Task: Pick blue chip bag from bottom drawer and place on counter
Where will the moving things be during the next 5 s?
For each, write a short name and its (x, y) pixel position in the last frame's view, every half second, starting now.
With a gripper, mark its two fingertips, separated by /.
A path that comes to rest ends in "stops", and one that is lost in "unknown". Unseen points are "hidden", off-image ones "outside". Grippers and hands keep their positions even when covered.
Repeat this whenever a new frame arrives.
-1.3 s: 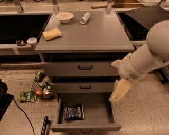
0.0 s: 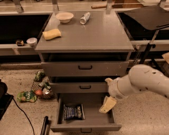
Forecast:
robot gripper: (105, 80)/(100, 111) (104, 84)/(99, 114) (101, 87)/(97, 115) (98, 89)/(95, 116) (97, 90)/(94, 117) (92, 94)/(90, 119) (86, 97)/(85, 121) (82, 99)/(80, 121) (80, 100)/(78, 121) (78, 100)/(75, 120) (77, 101)/(74, 120)

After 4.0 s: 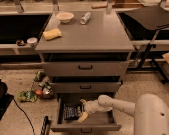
blue chip bag: (74, 112) (74, 112) (74, 112) (74, 112) (74, 112) (74, 111) (75, 110) (77, 110) (78, 111) (82, 109) (85, 108)
robot gripper: (80, 100)/(78, 121) (78, 100)/(75, 120) (77, 101)/(74, 120) (76, 102)/(73, 119) (75, 104)/(72, 118) (74, 106)/(73, 115) (76, 106)/(75, 113) (78, 106)/(77, 114) (79, 107)/(78, 115) (83, 105)/(83, 114) (86, 104)/(87, 113)

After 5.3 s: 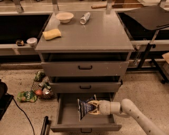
blue chip bag: (87, 107) (92, 103) (96, 97) (100, 90) (104, 83) (106, 72) (109, 61) (112, 58) (120, 49) (129, 37) (132, 30)
robot gripper: (88, 103)/(88, 112) (93, 99)/(94, 109) (97, 93)/(99, 103) (101, 86)/(102, 96) (104, 78)/(106, 89) (106, 68)/(111, 77) (108, 58)/(115, 65) (111, 55)/(118, 62) (120, 46)/(127, 54) (129, 35)/(137, 42) (131, 28)/(139, 35)

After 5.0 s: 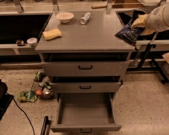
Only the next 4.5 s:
blue chip bag: (132, 30) (126, 19) (116, 12) (108, 10) (102, 11) (100, 12) (96, 17) (93, 21) (93, 25) (92, 27)
robot gripper: (131, 28)/(139, 35) (126, 17)/(133, 25) (117, 10)/(124, 17) (110, 6)/(115, 14) (104, 7)/(109, 15) (102, 9)/(107, 17) (97, 14)/(102, 21) (94, 17)/(98, 26) (91, 19)/(97, 30) (90, 20)/(96, 33)

